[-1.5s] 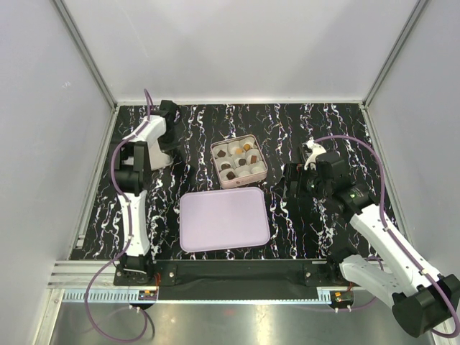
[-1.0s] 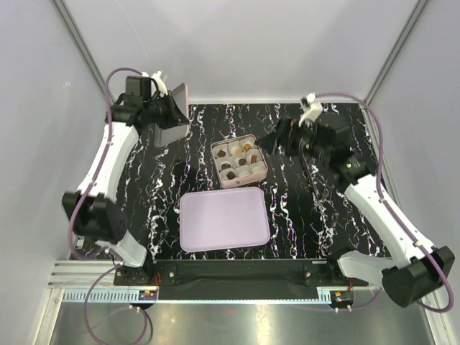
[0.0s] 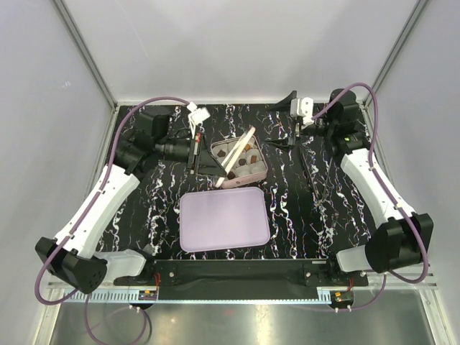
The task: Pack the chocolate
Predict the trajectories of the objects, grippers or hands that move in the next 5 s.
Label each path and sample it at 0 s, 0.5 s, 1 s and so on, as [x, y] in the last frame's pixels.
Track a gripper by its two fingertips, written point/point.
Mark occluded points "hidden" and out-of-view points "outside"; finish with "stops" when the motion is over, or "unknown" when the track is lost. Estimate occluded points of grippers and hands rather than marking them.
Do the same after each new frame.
pink tin lid with rabbit picture: [236, 157] [240, 156] [244, 155] [231, 135] [231, 134] [239, 140] [241, 148] [240, 149] [239, 153] stops
robot's left gripper: [227, 173]/[227, 173] [233, 177]/[233, 177] [231, 167]/[231, 167] [208, 115]/[215, 110] [175, 121]/[189, 114] [197, 137]/[210, 131] [202, 140]/[214, 133] [208, 143]/[219, 136] [209, 145]/[219, 138] [211, 147]/[220, 140] [212, 150]/[222, 144]
robot's right gripper: [262, 139]/[265, 111] [260, 142]/[257, 121] [259, 140]/[259, 140] [250, 128]/[250, 128] [248, 123]/[248, 123] [255, 132]/[255, 133] [255, 141]/[255, 141] [254, 141]/[254, 142] [253, 145]/[253, 145] stops

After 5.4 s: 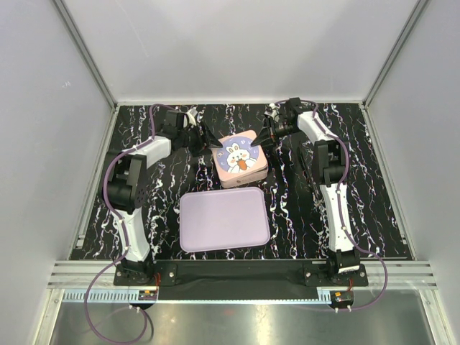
robot's left gripper: [212, 152]/[222, 146] [214, 152]/[224, 145] [216, 152]/[226, 146] [216, 153]/[226, 147] [215, 154]/[226, 148] [213, 148]/[224, 143] [221, 145]/[231, 140] [223, 142]/[232, 137] [223, 138]/[232, 134] [219, 144]/[229, 140] [213, 144]/[225, 139]
robot's right gripper: [252, 147]/[253, 148] [253, 145]/[255, 148] [259, 140]/[262, 143] [262, 138]/[266, 142] [270, 137]/[275, 140] [275, 150]/[278, 152] [264, 162]/[267, 163] [264, 162]/[266, 163] [264, 159]/[265, 159] [265, 159]/[265, 159] [264, 155]/[264, 155]

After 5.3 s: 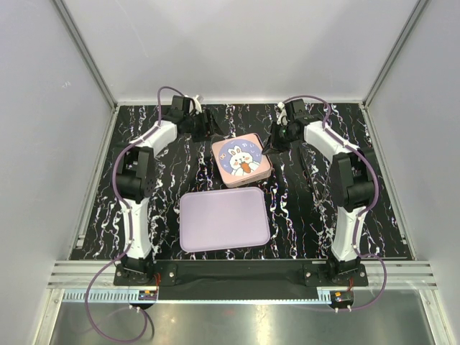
pink tin lid with rabbit picture: [241, 158] [241, 158] [241, 158] [242, 158] [244, 157] [244, 157] [239, 158] [229, 159] stops
pink tin box of chocolates: [244, 160] [244, 160] [244, 160] [244, 160] [245, 160] [245, 160] [239, 161] [230, 163] stops
robot's left gripper: [211, 139]/[223, 135] [205, 137]/[216, 134] [211, 161]/[211, 161] [217, 167]/[217, 167] [219, 161]/[219, 161] [218, 164]/[218, 164] [203, 155]/[204, 154] [201, 155]/[207, 152] [199, 146]/[206, 142] stops
robot's right gripper: [263, 153]/[263, 153] [263, 154]/[263, 154] [268, 155]/[269, 155] [274, 146]/[274, 146] [269, 149]/[269, 149] [267, 149]/[267, 149] [264, 161]/[264, 161] [253, 153]/[253, 153] [266, 146]/[270, 150] [250, 170]/[255, 176] [249, 168]/[253, 174]

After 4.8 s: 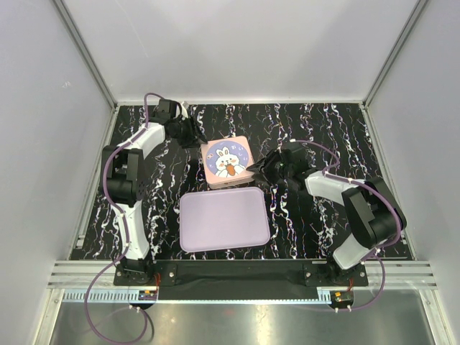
robot's left gripper: [200, 145]/[206, 142] [200, 145]/[206, 142] [200, 145]/[206, 141] [197, 144]/[205, 139] [190, 145]/[197, 141] [197, 149]/[197, 149] [204, 153]/[204, 153] [205, 148]/[205, 148] [209, 140]/[209, 140] [210, 141]/[213, 139] [202, 139]/[210, 135]
robot's right gripper: [248, 169]/[253, 175] [249, 169]/[254, 175] [251, 171]/[254, 176] [252, 171]/[254, 175] [252, 171]/[254, 174] [253, 170]/[255, 173] [253, 170]/[255, 173] [253, 170]/[256, 173] [253, 169]/[256, 173] [257, 172]/[262, 176] [254, 152]/[260, 155]

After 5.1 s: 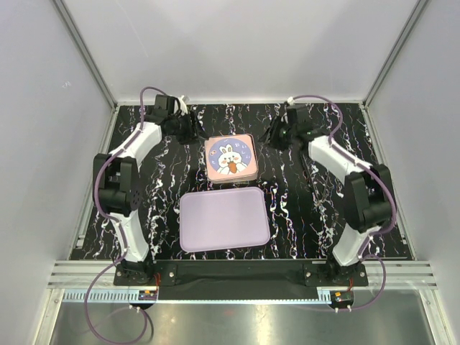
robot's left gripper: [199, 141]/[208, 138] [201, 149]/[208, 146] [203, 154]/[209, 152] [205, 151]/[209, 149] [206, 151]/[209, 149] [206, 150]/[208, 149] [206, 149]/[209, 148] [208, 148]/[210, 147] stops
robot's right gripper: [259, 142]/[265, 144] [256, 147]/[260, 148] [252, 148]/[256, 148] [249, 149]/[252, 150] [248, 148]/[253, 150] [249, 149]/[252, 150] [250, 148]/[253, 149] [252, 148]/[254, 148] [254, 147]/[256, 148] [254, 144]/[257, 145] [254, 141]/[257, 142]

